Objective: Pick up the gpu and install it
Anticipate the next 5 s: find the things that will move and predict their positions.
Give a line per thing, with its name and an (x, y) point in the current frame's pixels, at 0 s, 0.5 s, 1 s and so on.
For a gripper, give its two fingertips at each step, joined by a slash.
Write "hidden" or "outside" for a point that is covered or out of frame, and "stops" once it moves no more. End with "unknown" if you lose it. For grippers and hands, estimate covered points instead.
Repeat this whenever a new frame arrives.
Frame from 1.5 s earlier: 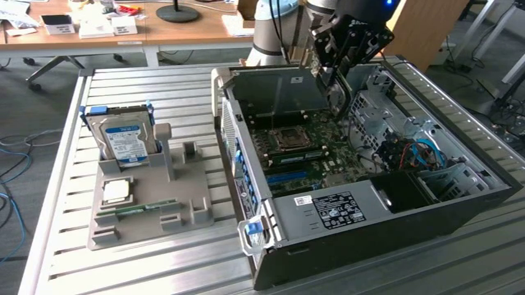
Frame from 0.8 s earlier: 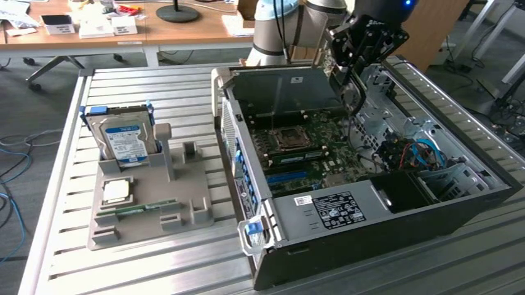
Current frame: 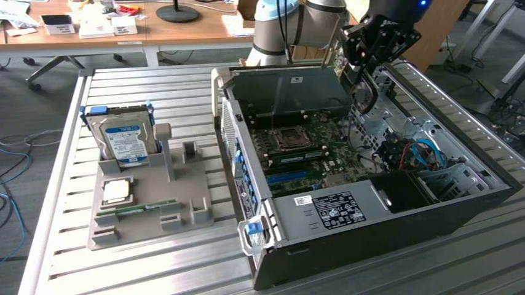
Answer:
green graphics card with black fan: (355, 77) (360, 76) (365, 76) (369, 75) (372, 75) (375, 74) (377, 74) stops
gripper: (361, 79)/(352, 80) (367, 78)/(359, 79) (373, 78)/(365, 79) (378, 77)/(370, 78) (383, 77)/(375, 78) (383, 77)/(375, 78) (387, 77)/(379, 77) stops

